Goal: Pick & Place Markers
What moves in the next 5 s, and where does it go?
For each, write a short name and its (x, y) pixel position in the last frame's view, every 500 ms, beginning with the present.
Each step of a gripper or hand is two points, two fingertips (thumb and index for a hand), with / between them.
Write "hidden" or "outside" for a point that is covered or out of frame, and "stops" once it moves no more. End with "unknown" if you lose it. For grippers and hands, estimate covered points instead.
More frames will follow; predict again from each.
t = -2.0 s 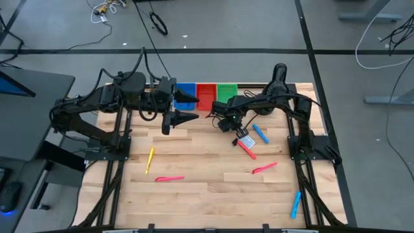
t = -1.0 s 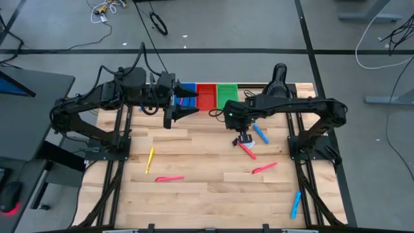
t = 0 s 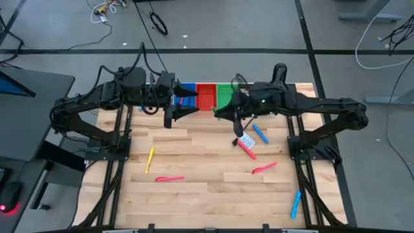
green marker: (216, 113) (212, 113) (211, 105) (208, 104) (205, 102) (205, 100) hidden hidden hidden hidden hidden
robot's left gripper: (199, 94)/(199, 108) (199, 94)/(199, 109) (208, 94)/(208, 109) (209, 92)/(209, 107) (209, 97)/(209, 101) (208, 95)/(208, 97) (205, 96)/(205, 98) (197, 100)/(197, 102) (197, 113)/(196, 115) (195, 112)/(194, 113) (188, 99)/(187, 100)
robot's right gripper: (215, 115)/(215, 115) (211, 115)/(211, 114) (209, 107)/(209, 107) (205, 106)/(205, 105) (205, 106)/(205, 105) (207, 110)/(206, 104) (216, 107)/(215, 100) (226, 102)/(225, 94) (226, 105)/(224, 97) (225, 103)/(224, 95) (225, 100)/(224, 91)

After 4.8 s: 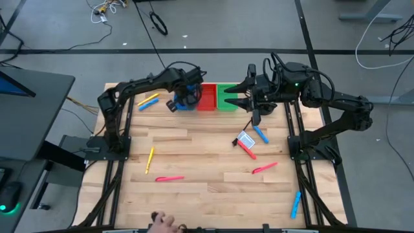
human hand: (155, 219)/(162, 213) (162, 201)/(169, 195) (164, 200)/(171, 194) (163, 201)/(171, 194) (157, 207)/(164, 200) (150, 214)/(157, 207) outside outside outside outside outside
robot's left gripper: (190, 102)/(189, 103) (190, 96)/(189, 96) (190, 98)/(189, 98) (191, 99)/(187, 102) (192, 99)/(187, 102) (194, 102)/(191, 107) (191, 95)/(190, 100) (193, 83)/(194, 89) (193, 76)/(193, 81) (189, 69)/(189, 75) (194, 77)/(195, 84)

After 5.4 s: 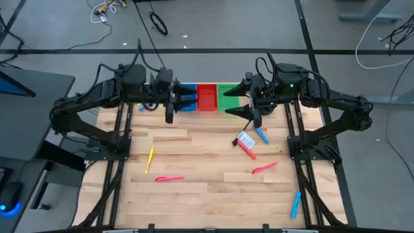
robot's left gripper: (198, 93)/(199, 101) (195, 105)/(196, 113) (191, 102)/(194, 109) (171, 88)/(175, 94) (153, 83)/(158, 90) (145, 82)/(151, 90) (142, 94)/(148, 101) (143, 99)/(148, 106) (144, 101)/(150, 107) (147, 100)/(153, 106) (147, 104)/(152, 110)

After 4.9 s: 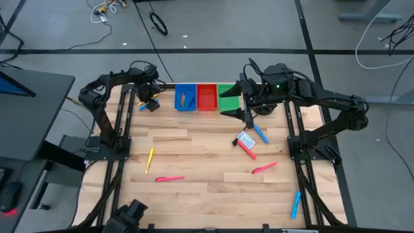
blue marker: (149, 104) (149, 104) (150, 106) (152, 107) (158, 113) (167, 114) (183, 96) (199, 88) (213, 89) (221, 91) (227, 93)
robot's left gripper: (147, 103)/(152, 109) (146, 104)/(148, 106) (147, 103)/(148, 105) (150, 109)/(151, 110) (153, 117)/(154, 119) (166, 114)/(166, 117) (181, 98)/(182, 101) (199, 88)/(200, 91) (214, 92)/(214, 95) (220, 93)/(220, 96) (219, 94)/(220, 99)
robot's right gripper: (221, 113)/(220, 97) (220, 109)/(220, 92) (220, 108)/(219, 91) (219, 104)/(219, 88) (219, 104)/(219, 88) (219, 105)/(219, 89) (218, 100)/(218, 84) (217, 96)/(218, 79) (218, 89)/(219, 72) (214, 95)/(214, 83) (214, 92)/(214, 89)

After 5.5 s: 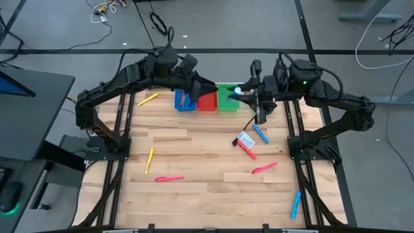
blue marker: (234, 95) (229, 95) (224, 97) (221, 98) (220, 101) (220, 102) (219, 101) (217, 89) (217, 89) (219, 82) (221, 78)
robot's left gripper: (215, 84)/(218, 89) (214, 89)/(217, 87) (216, 87)/(219, 82) (220, 95)/(224, 90) (225, 101)/(230, 97) (229, 97)/(230, 96) (229, 94)/(230, 93) (227, 79)/(227, 79) (228, 79)/(227, 81) (230, 71)/(229, 73) (229, 68)/(229, 72)
robot's right gripper: (228, 95)/(228, 92) (227, 100)/(227, 97) (214, 107)/(214, 105) (214, 108)/(213, 106) (213, 111)/(213, 110) (214, 113)/(213, 112) (215, 108)/(215, 101) (219, 113)/(223, 97) (216, 101)/(221, 91) (217, 89)/(221, 84) (218, 86)/(219, 85)

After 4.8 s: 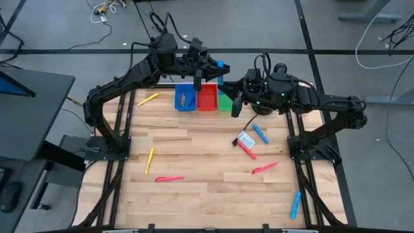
blue marker: (221, 78) (222, 78) (225, 73) (227, 69) (235, 60) hidden hidden hidden hidden hidden (225, 91)
robot's left gripper: (230, 69)/(230, 71) (217, 59)/(217, 64) (192, 65)/(193, 71) (189, 99)/(189, 106) (181, 101)/(181, 106) (180, 105)/(180, 111) (178, 111)/(178, 117) stops
robot's right gripper: (218, 87)/(219, 85) (220, 85)/(221, 83) (224, 78)/(225, 78) (225, 77)/(226, 76) (232, 67)/(233, 66) (224, 56)/(225, 55) (227, 65)/(228, 65) (227, 72)/(228, 72) (225, 83)/(227, 83) (224, 89)/(226, 89) (225, 96)/(226, 96)

